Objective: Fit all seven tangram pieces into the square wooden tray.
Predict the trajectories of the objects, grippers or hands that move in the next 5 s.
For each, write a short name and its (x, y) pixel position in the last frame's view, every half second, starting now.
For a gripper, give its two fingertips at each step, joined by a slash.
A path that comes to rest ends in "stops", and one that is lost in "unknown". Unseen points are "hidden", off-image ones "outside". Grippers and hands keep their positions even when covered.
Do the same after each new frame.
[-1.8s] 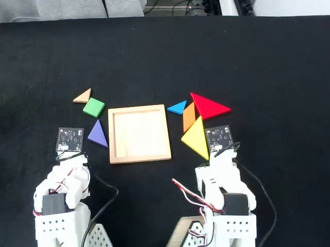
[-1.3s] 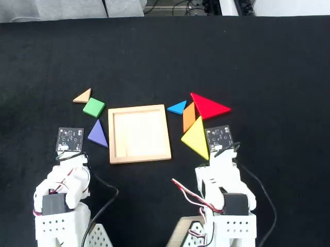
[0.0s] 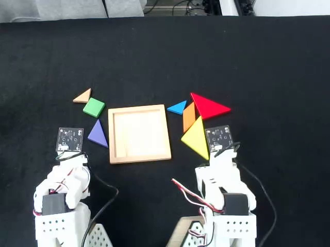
left gripper: (72, 163)/(75, 163) (72, 163)/(75, 163) (72, 163)/(75, 163) (72, 163)/(75, 163) (68, 152)/(71, 152) (62, 113)/(65, 113) (45, 117)/(48, 116) (54, 122)/(58, 121) (63, 126)/(67, 126) (69, 131)/(73, 131) (71, 137)/(75, 137)
right gripper: (209, 163)/(212, 162) (209, 163)/(212, 162) (209, 163)/(212, 162) (208, 163)/(212, 162) (207, 161)/(211, 161) (208, 114)/(211, 114) (203, 125)/(207, 124) (199, 127)/(205, 126) (195, 129)/(202, 128) (192, 132)/(203, 130) (190, 134)/(207, 131)

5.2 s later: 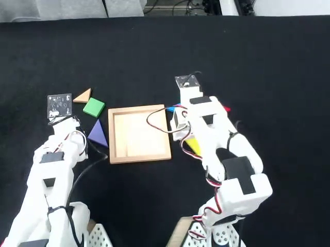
large yellow triangle: (196, 138) (197, 143) (196, 141) (197, 139) (197, 135) hidden hidden hidden hidden (141, 131) (142, 134)
left gripper: (72, 139)/(75, 139) (72, 139)/(76, 139) (72, 139)/(76, 139) (76, 139)/(79, 139) (75, 139)/(78, 139) (69, 139)/(73, 139) (63, 141)/(66, 140) stops
right gripper: (189, 135)/(209, 131) (190, 139)/(208, 135) (189, 136)/(205, 133) (190, 134)/(205, 131) (185, 132)/(199, 126) (166, 137)/(178, 128) (151, 141)/(159, 128) (145, 139)/(146, 125) (143, 136)/(145, 123) (136, 130)/(147, 125) (134, 128)/(149, 130)

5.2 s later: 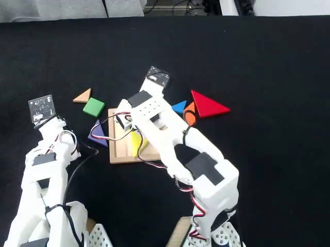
large yellow triangle: (142, 137) (143, 137) (143, 137) (142, 139) (142, 141) (141, 143) (140, 146) (139, 148) stops
right gripper: (134, 128)/(150, 132) (144, 123)/(159, 121) (151, 122)/(164, 117) (155, 126)/(165, 122) (159, 131)/(166, 128) (169, 130)/(174, 126) (185, 121)/(194, 116) (202, 113)/(213, 105) (205, 112)/(219, 101) (203, 114)/(216, 101) (203, 114)/(214, 101)

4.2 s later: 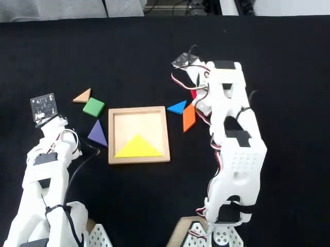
large red triangle: (207, 106) (206, 105) (205, 105) (205, 103) (173, 100) (124, 140) (124, 140) (124, 140) (122, 139) (117, 132) (125, 121)
left gripper: (63, 139)/(67, 138) (63, 139)/(67, 138) (63, 139)/(67, 138) (63, 139)/(67, 138) (57, 142)/(61, 141) (32, 153)/(35, 151) stops
right gripper: (203, 115)/(218, 101) (203, 114)/(215, 101) (203, 113)/(213, 101) (203, 111)/(211, 100) (175, 109)/(179, 96) (136, 137)/(132, 126) (135, 133)/(135, 122) (131, 141)/(128, 129) (129, 142)/(126, 129) (127, 134)/(129, 121) (124, 126)/(134, 117)

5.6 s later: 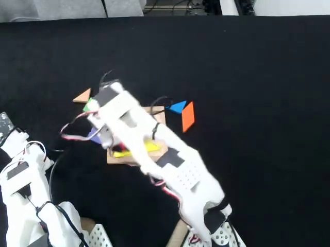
large red triangle: (116, 133) (113, 131) (112, 131) (112, 131) (113, 132) (113, 134) (115, 136) (116, 137) (118, 138) (120, 138) (123, 138)
right gripper: (114, 142)/(127, 133) (120, 145)/(132, 138) (130, 133)/(143, 127) (134, 125)/(146, 118) (128, 132)/(138, 126) (129, 137)/(137, 131) (129, 136)/(135, 131) (127, 134)/(132, 130) (117, 132)/(121, 129) (115, 134)/(119, 130) (124, 129)/(128, 126)

